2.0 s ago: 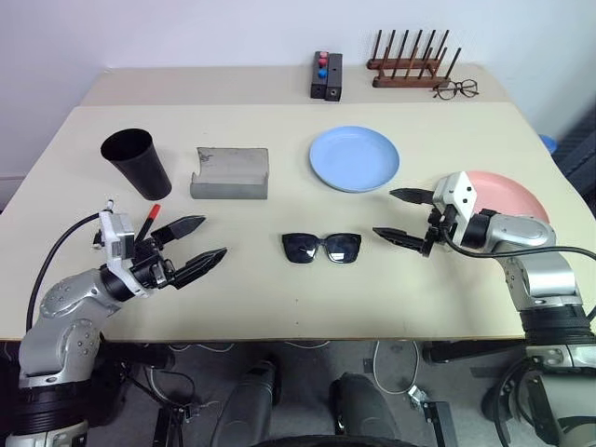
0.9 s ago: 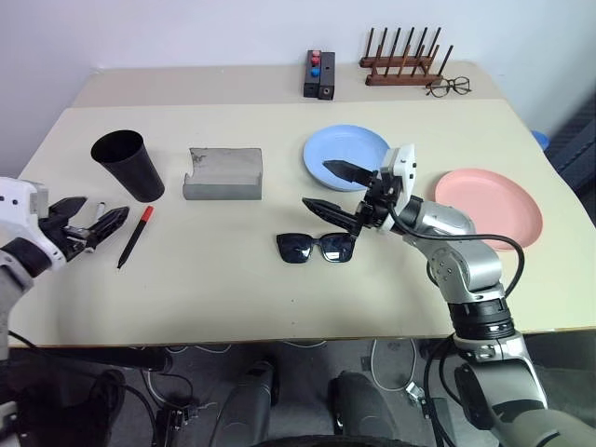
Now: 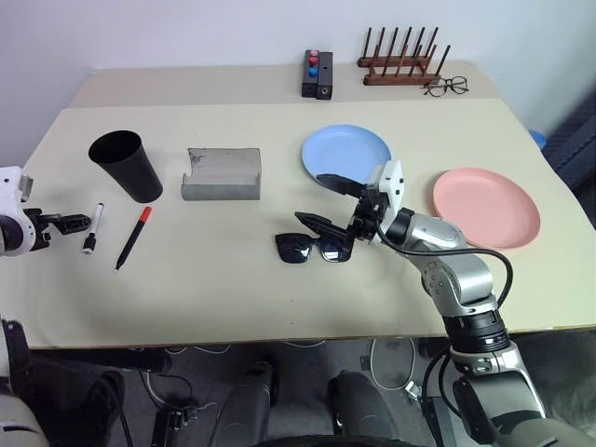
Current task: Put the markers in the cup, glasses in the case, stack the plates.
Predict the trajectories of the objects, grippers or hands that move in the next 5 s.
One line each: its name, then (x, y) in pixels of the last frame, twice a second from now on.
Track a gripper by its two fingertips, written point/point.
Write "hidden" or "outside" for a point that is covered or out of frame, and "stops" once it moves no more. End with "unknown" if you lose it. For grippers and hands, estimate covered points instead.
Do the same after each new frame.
white marker with black cap: (93, 228) (93, 228) (74, 272) (82, 269) (81, 270) (79, 272) (102, 249) (102, 135) (63, 90) (81, 110) (113, 149)
left gripper: (90, 220)/(88, 224) (107, 232)/(101, 235) (77, 278)/(72, 282) (101, 277)/(94, 280) (99, 266)/(93, 269) (96, 261)/(89, 264) (113, 241)/(108, 243) (105, 125)/(106, 131) (59, 79)/(65, 83) (77, 98)/(83, 102) (80, 113)/(106, 117)
right gripper: (315, 177)/(294, 213) (318, 178)/(296, 214) (319, 178)/(298, 215) (314, 180)/(293, 219) (313, 180)/(293, 218) (314, 180)/(293, 218) (316, 182)/(297, 221) (322, 172)/(305, 211) (333, 152)/(311, 187) stops

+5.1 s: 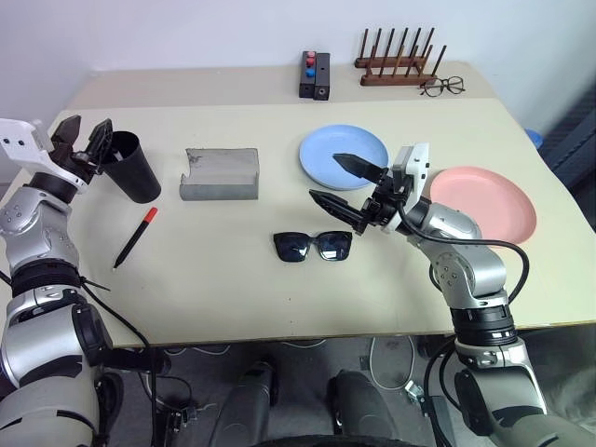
black marker with red cap: (136, 237) (136, 237) (136, 237) (137, 237) (141, 238) (125, 260) (105, 282) (102, 286) (128, 244) (115, 129) (49, 51)
left gripper: (79, 115)/(110, 119) (90, 119)/(133, 128) (101, 175)/(133, 183) (137, 214)/(133, 220) (149, 227)/(143, 232) (143, 251)/(137, 255) (136, 271)/(129, 274) (132, 269)/(125, 272) (142, 224)/(137, 228) (114, 110)/(115, 117) (39, 26)/(46, 32)
right gripper: (332, 156)/(308, 191) (331, 161)/(310, 199) (326, 183)/(314, 226) (320, 187)/(307, 229) (320, 189)/(306, 231) (319, 191)/(304, 233) (317, 193)/(302, 235) (315, 195)/(301, 237) (321, 190)/(305, 231) (328, 167)/(309, 206) (333, 156)/(312, 190)

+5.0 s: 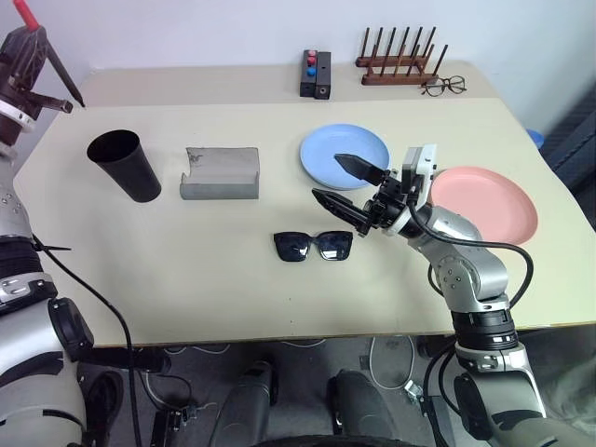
black marker with red cap: (49, 51) (70, 108) (101, 145) (136, 170) hidden (131, 172) stops
gray glasses case: (222, 174) (222, 174) (222, 174) (222, 174) (220, 174) (218, 175) (218, 178) (217, 187) (213, 207) (215, 223) (213, 237)
left gripper: (39, 26)/(46, 32) (58, 86)/(64, 90) (76, 115)/(90, 119) (90, 105)/(133, 112) (198, 114)/(228, 140) (217, 168)/(240, 189) (225, 185)/(244, 206) (230, 199)/(245, 219) (232, 211)/(239, 220) (224, 243)/(227, 250) (213, 259)/(213, 268)
right gripper: (333, 156)/(312, 190) (330, 159)/(307, 194) (328, 161)/(307, 196) (332, 161)/(309, 196) (355, 150)/(326, 181) (356, 157)/(328, 189) (355, 158)/(326, 189) (352, 159)/(323, 191) (348, 160)/(320, 193) stops

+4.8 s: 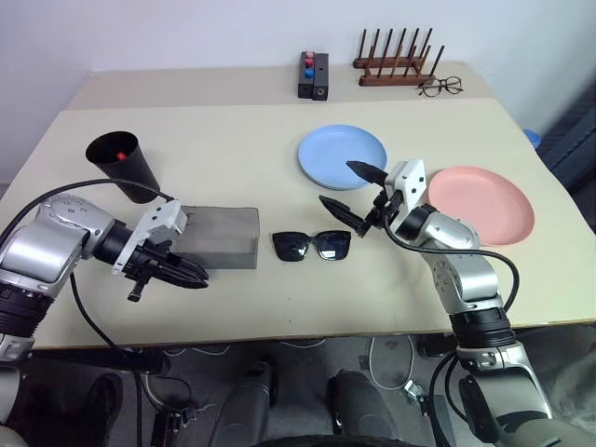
black sunglasses: (314, 246) (314, 246) (314, 246) (318, 246) (319, 246) (325, 242) (321, 237) (281, 215) (221, 216) (216, 229) (210, 241)
left gripper: (209, 277)/(208, 285) (220, 233)/(222, 241) (241, 207)/(249, 236) (302, 210)/(308, 245) (326, 221)/(329, 256) (331, 232)/(332, 244) (326, 232)/(326, 239) (287, 207)/(287, 215) (228, 206)/(227, 214) (222, 223)/(222, 229) (217, 238)/(217, 245)
right gripper: (346, 163)/(319, 196) (346, 164)/(319, 198) (348, 167)/(324, 204) (368, 181)/(347, 218) (394, 211)/(378, 251) (401, 209)/(383, 250) (396, 205)/(378, 245) (392, 204)/(373, 243) (387, 204)/(369, 244) stops

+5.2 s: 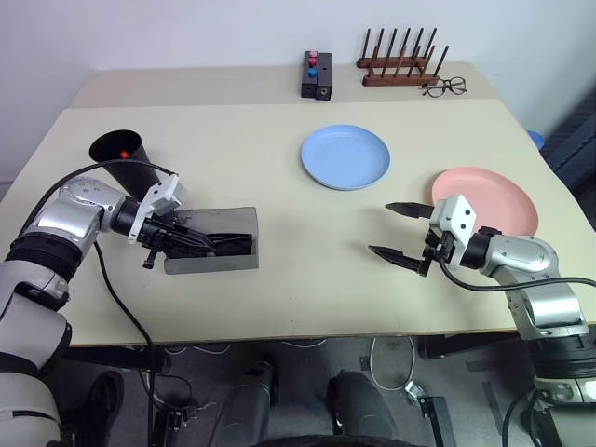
gray glasses case: (212, 240) (210, 245) (210, 245) (210, 245) (210, 245) (210, 250) (207, 265) stops
pink plate: (485, 207) (485, 207) (485, 207) (485, 207) (485, 207) (485, 207) (485, 207) (485, 207) (485, 207) (488, 206) (483, 190)
left gripper: (215, 244)/(215, 250) (220, 240)/(214, 273) (220, 234)/(210, 269) (226, 175)/(226, 192) (207, 169)/(205, 172) (210, 215)/(208, 219) (214, 232)/(212, 235) (225, 181)/(232, 200) (238, 156)/(249, 188) (247, 168)/(253, 203) (244, 169)/(252, 205)
right gripper: (385, 206)/(368, 246) (385, 207)/(368, 247) (384, 206)/(367, 246) (377, 202)/(361, 242) (364, 198)/(351, 243) (362, 199)/(348, 244) (364, 199)/(349, 243) (391, 179)/(368, 215) (446, 185)/(419, 217) (480, 213)/(460, 236) (462, 215)/(457, 221)

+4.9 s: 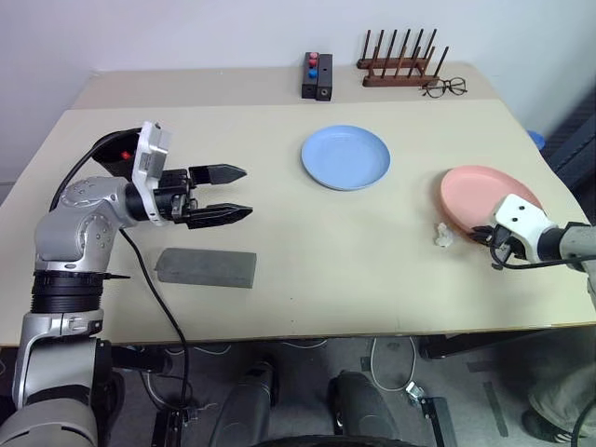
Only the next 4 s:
pink plate: (493, 206) (446, 127) (351, 139) (348, 149) (346, 156) (346, 156) (346, 156) (346, 156) (352, 156)
crumpled white tissue: (443, 236) (443, 236) hidden hidden (444, 236) (440, 226) (408, 187) (354, 177) (348, 176)
left gripper: (247, 173)/(253, 210) (231, 150)/(249, 186) (210, 158)/(238, 186) (226, 167)/(249, 199) (247, 181)/(263, 218) (261, 192)/(273, 230) (246, 171)/(269, 203) (223, 168)/(253, 195) (183, 192)/(207, 225)
right gripper: (472, 228)/(468, 235) (422, 160)/(417, 166) (337, 173)/(334, 179) (374, 166)/(358, 188) (418, 181)/(396, 210) (440, 216)/(427, 234) (406, 178)/(398, 187) (371, 147)/(346, 173) (368, 181)/(356, 221)

